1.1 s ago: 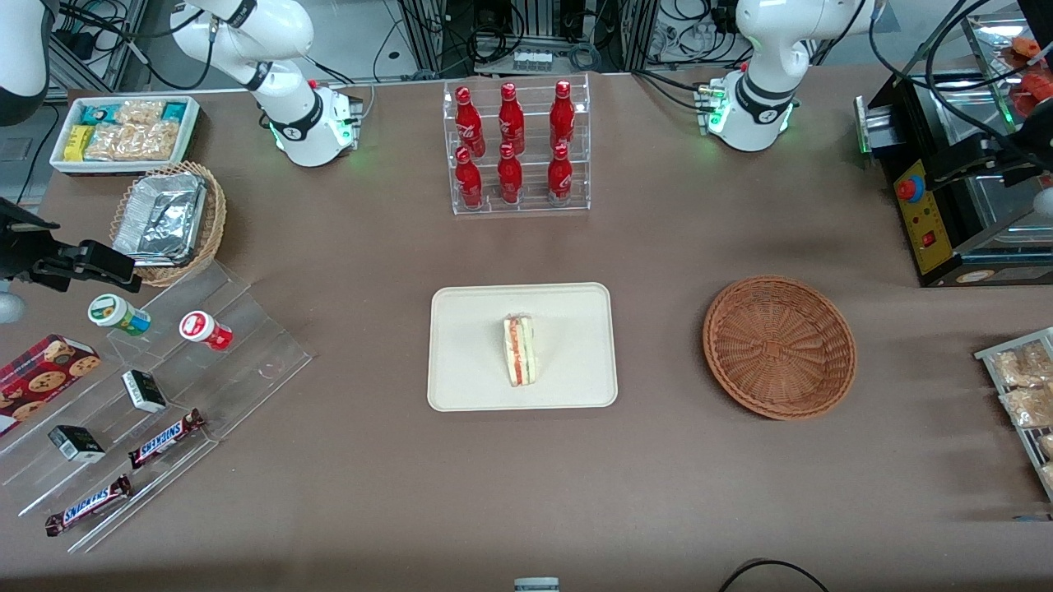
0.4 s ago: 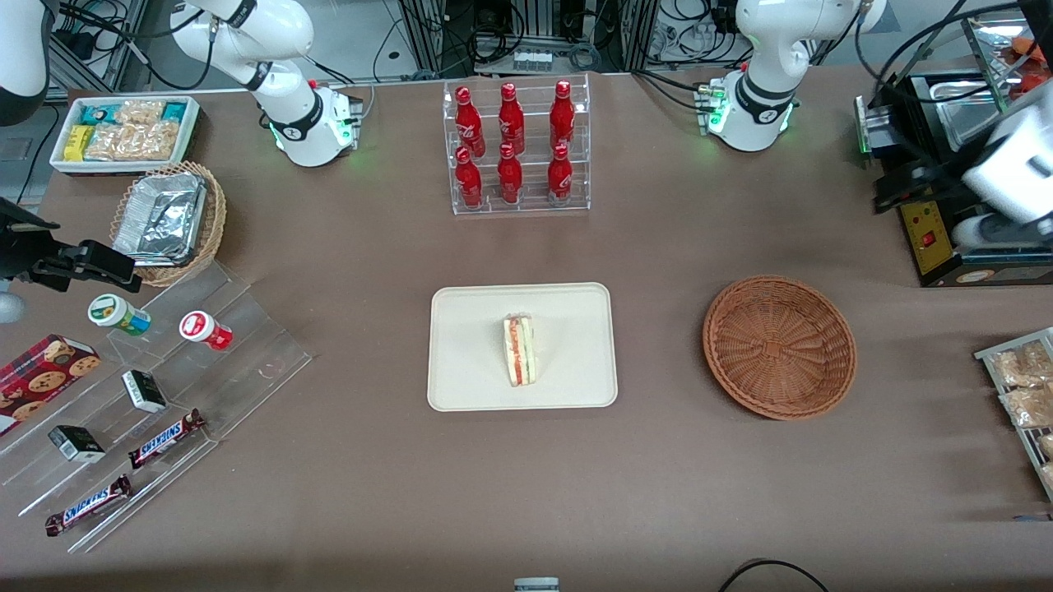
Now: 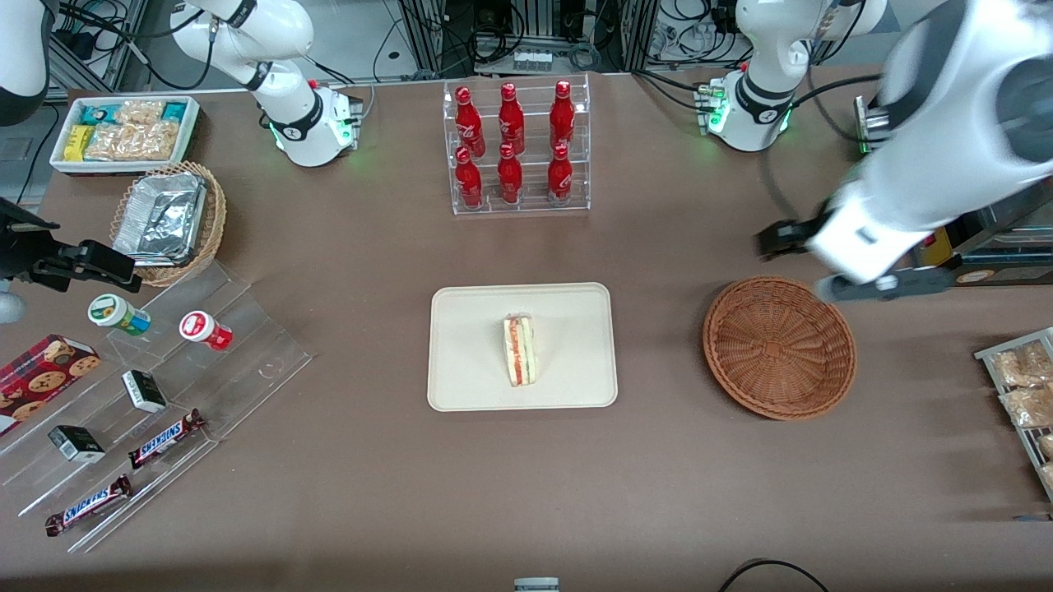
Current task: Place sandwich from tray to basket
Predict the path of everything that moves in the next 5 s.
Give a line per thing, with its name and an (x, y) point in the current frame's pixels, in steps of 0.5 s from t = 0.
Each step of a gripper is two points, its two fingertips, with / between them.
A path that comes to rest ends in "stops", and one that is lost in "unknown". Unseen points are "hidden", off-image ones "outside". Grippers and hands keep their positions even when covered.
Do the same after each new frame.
triangular sandwich: (520, 350) (520, 350) (520, 350) (520, 350) (520, 351) (524, 356) (570, 377) (671, 363) (773, 350) (796, 349) (788, 343)
gripper: (769, 254)/(834, 248) (611, 289)/(666, 277) (539, 321)/(586, 308) (503, 331)/(549, 323) (500, 330)/(540, 324) (515, 336)/(525, 335) (563, 348)/(571, 345) (693, 332)/(700, 327) (778, 335)/(783, 329) (800, 340)/(805, 334) (783, 332)/(788, 327)

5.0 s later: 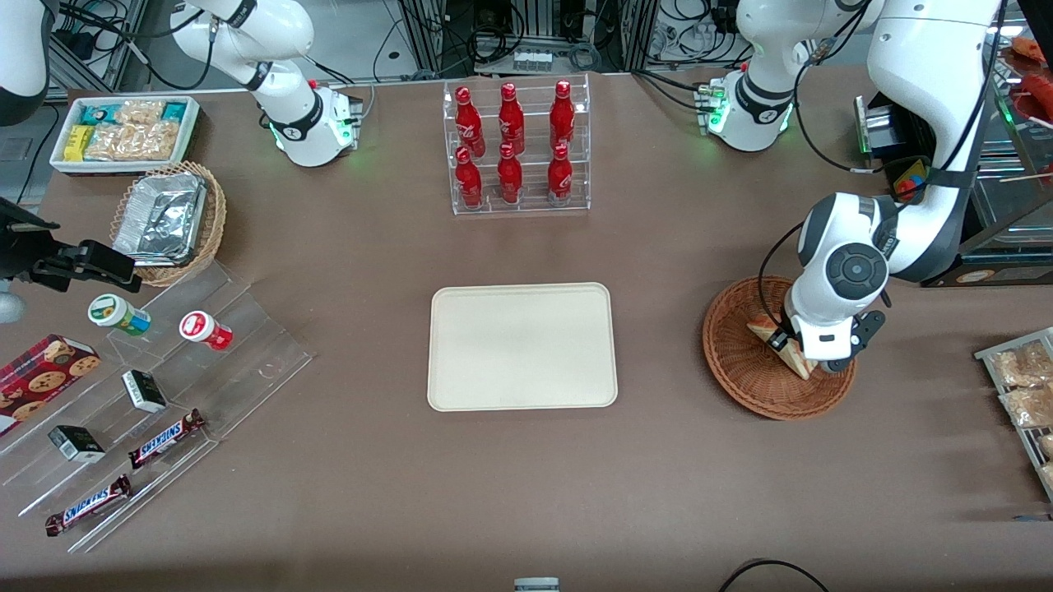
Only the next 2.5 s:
gripper: (782, 333)/(788, 327) (783, 348)/(808, 318) (820, 342)/(854, 297) (844, 299)/(898, 262) (900, 238)/(966, 224) (898, 213)/(964, 205)

